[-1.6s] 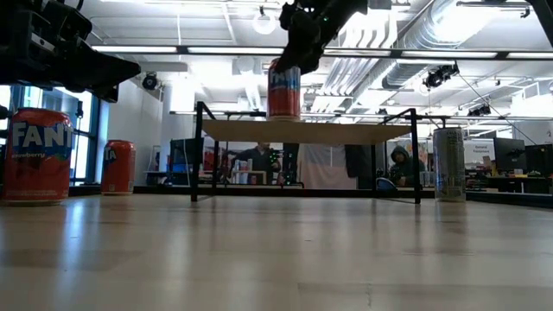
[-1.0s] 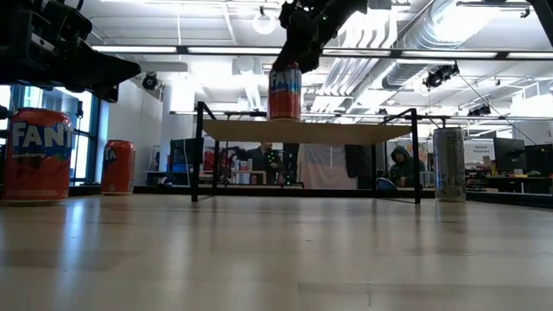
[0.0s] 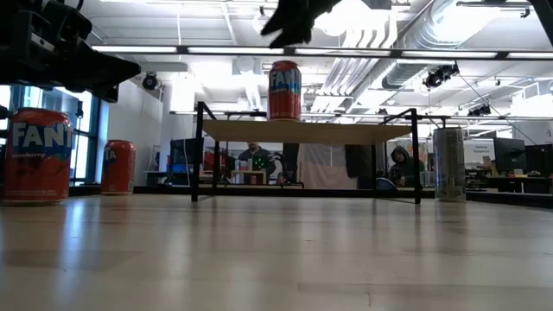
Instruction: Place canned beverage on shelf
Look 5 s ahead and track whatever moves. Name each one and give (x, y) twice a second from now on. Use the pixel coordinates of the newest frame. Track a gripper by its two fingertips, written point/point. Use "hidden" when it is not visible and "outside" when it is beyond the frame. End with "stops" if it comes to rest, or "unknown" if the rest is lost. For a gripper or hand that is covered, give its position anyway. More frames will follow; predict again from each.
white Celsius can: hidden hidden hidden hidden hidden hidden hidden hidden (435, 83) (358, 114) (308, 129)
robot's right gripper: (263, 31)/(270, 45) outside outside/(403, 13) (503, 13)/(508, 41) outside outside outside outside (470, 43)/(461, 65) (372, 70)/(343, 80) (336, 76)/(297, 83)

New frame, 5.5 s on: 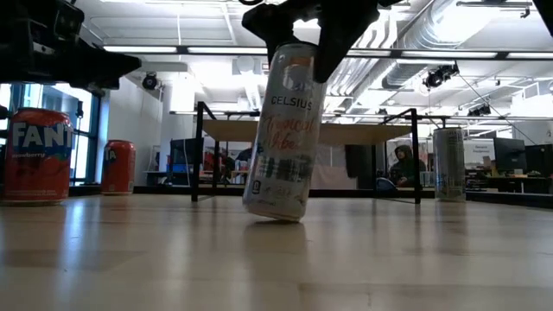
white Celsius can: (285, 131) (281, 133) (275, 133) (275, 133) (274, 133) (269, 134) (264, 135) stops
robot's left gripper: (141, 65)/(141, 65) (141, 62)/(141, 62) (124, 15)/(123, 14) outside outside outside (160, 22)/(152, 15) (206, 78)/(190, 52) (241, 69)/(228, 34) (247, 86)/(239, 56) (283, 96)/(282, 75)
robot's right gripper: (319, 80)/(280, 88) (312, 78)/(274, 86) (313, 35)/(280, 47) outside/(325, 30) outside/(307, 0) (352, 33)/(319, 59) (324, 62)/(304, 73) (350, 68)/(333, 65) (392, 10)/(371, 21) outside outside

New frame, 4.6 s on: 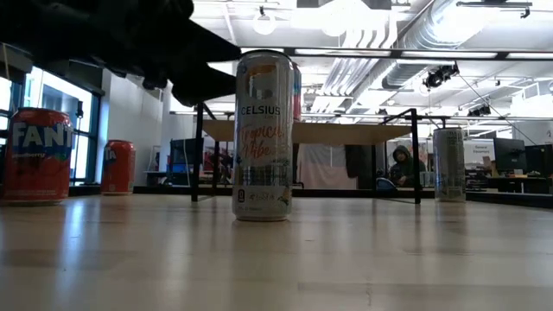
white Celsius can: (264, 136) (264, 136) (263, 135) (248, 103) (221, 39) (227, 41) (236, 65) (240, 85) (242, 93) stops
robot's left gripper: (252, 88)/(245, 60) (287, 96)/(288, 76) (287, 84)/(285, 62) (278, 73)/(278, 54) outside (236, 22)/(239, 10) (246, 52)/(248, 42) (251, 76)/(253, 68) stops
robot's right gripper: outside outside outside outside outside/(371, 4) (348, 8)/(331, 8) (340, 14)/(331, 21) (351, 8)/(341, 15) (345, 6)/(337, 14) stops

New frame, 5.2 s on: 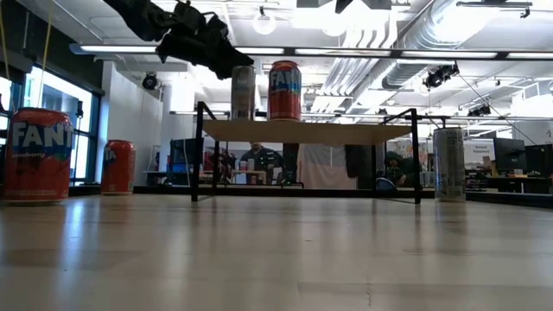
robot's left gripper: (252, 70)/(252, 61) (251, 20)/(248, 4) outside outside outside outside outside outside outside outside outside
robot's right gripper: (342, 5)/(339, 15) (342, 6)/(339, 15) (345, 10)/(343, 16) outside outside outside outside stops

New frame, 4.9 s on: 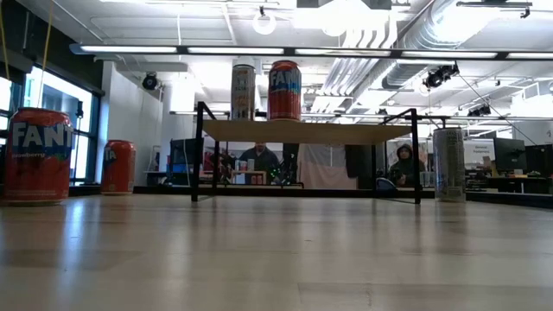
white Celsius can: hidden hidden (152, 16) (181, 13) (217, 9) (220, 17) (202, 45) (179, 77) (157, 109) (168, 132) (181, 138)
robot's left gripper: outside outside outside outside outside (210, 4)/outside outside (167, 30)/(139, 11) (166, 81)/(132, 62) (183, 108)/(150, 95) (195, 109)/(163, 95)
robot's right gripper: outside outside outside outside outside outside outside outside (343, 11)/(337, 12) (341, 19)/(335, 19) (338, 17)/(332, 18)

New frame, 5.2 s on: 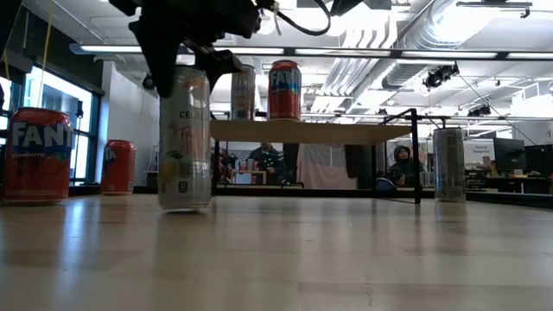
white Celsius can: (185, 138) (187, 140) (188, 141) (188, 141) (188, 141) (190, 142) (191, 142) (192, 143) (195, 143) (198, 143) (204, 98)
robot's left gripper: (195, 109)/(165, 95) (198, 110)/(168, 93) (165, 85)/(141, 65) (112, 90)/(101, 65) (101, 106)/(118, 76) (159, 106)/(196, 79) (178, 103)/(213, 88) (183, 97)/(216, 87) (196, 108)/(229, 98) (205, 107)/(234, 101) (208, 94)/(232, 86)
robot's right gripper: (338, 17)/(332, 17) (338, 18)/(332, 17) (342, 20)/(336, 20) (353, 13)/(347, 15) outside outside stops

